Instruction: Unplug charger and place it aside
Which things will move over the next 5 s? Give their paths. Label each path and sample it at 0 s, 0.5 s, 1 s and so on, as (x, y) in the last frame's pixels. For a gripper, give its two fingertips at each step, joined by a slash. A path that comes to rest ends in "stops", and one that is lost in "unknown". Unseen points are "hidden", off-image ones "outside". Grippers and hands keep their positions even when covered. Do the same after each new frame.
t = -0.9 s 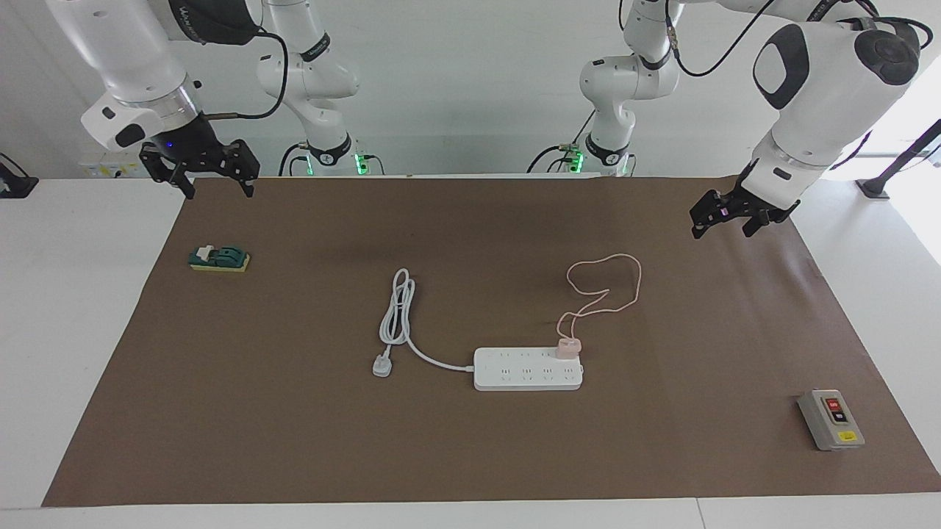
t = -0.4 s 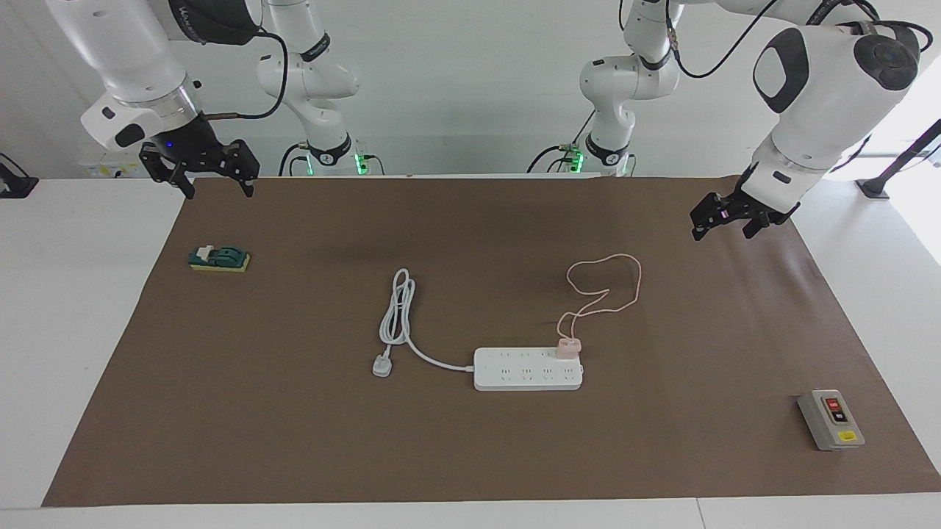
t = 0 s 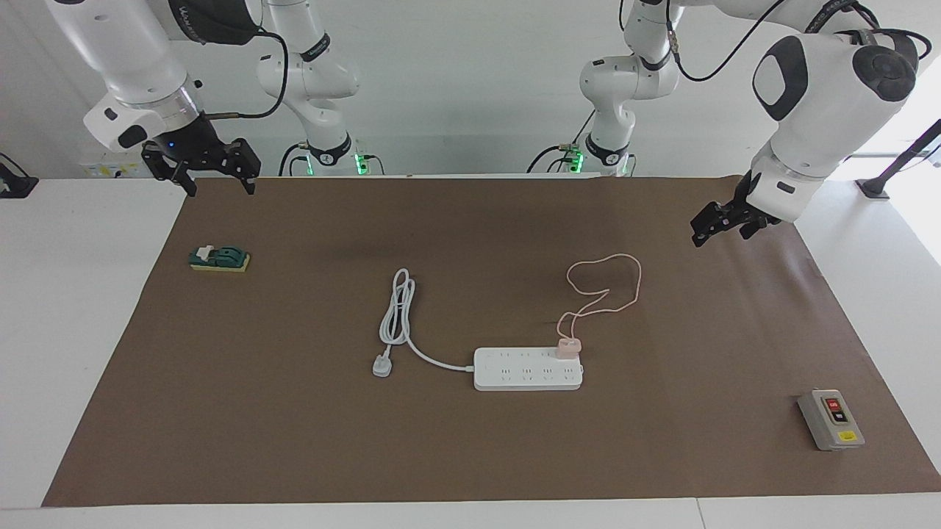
robot's left gripper: (700, 242)/(744, 234) (684, 277)/(713, 251) (644, 336)/(645, 297) (603, 344)/(595, 304) (582, 352)/(573, 312) (580, 359)/(570, 319) (578, 364)/(568, 325) (570, 357)/(565, 336) stops
robot's right gripper: (195, 192)/(249, 190) (246, 212)/(292, 214) (339, 258)/(368, 276) (412, 277)/(426, 310) (450, 293)/(458, 329) (469, 312)/(476, 351) (475, 336)/(482, 375) (482, 342)/(490, 381) (481, 349)/(489, 388) stops

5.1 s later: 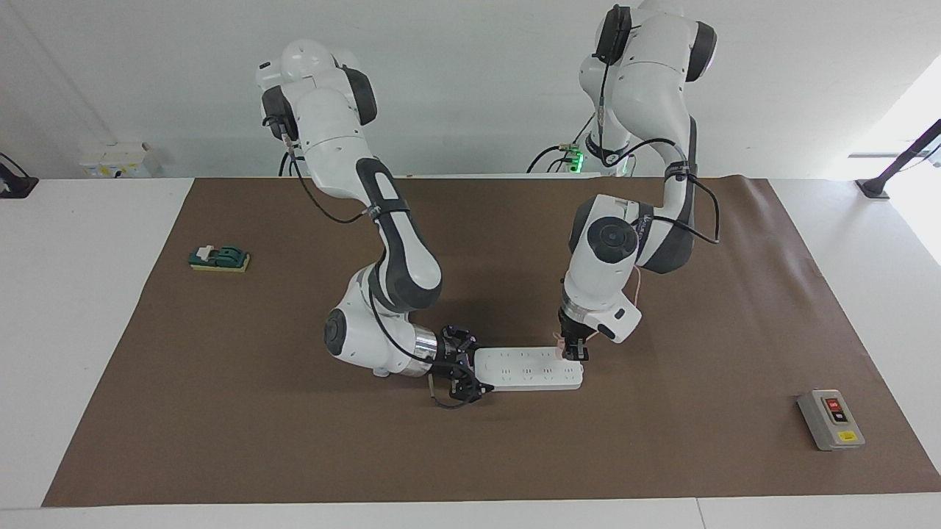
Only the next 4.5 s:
pink charger with cable: (568, 348) (588, 333) (594, 331) (652, 306) (709, 299) (697, 344) stops
robot's left gripper: (570, 356)/(567, 342) (592, 340)/(589, 326) (597, 336)/(598, 321) (651, 305)/(661, 295) (711, 291)/(727, 288) (699, 295)/(741, 294) (724, 255)/(769, 247) (706, 220)/(749, 211) stops
robot's right gripper: (481, 351)/(489, 388) (481, 351)/(489, 388) (481, 351)/(489, 387) (486, 348)/(495, 387) (461, 344)/(468, 383) (384, 309)/(402, 342) (252, 273)/(288, 288) (183, 256)/(234, 255) (167, 206)/(222, 205) (176, 199)/(229, 197)

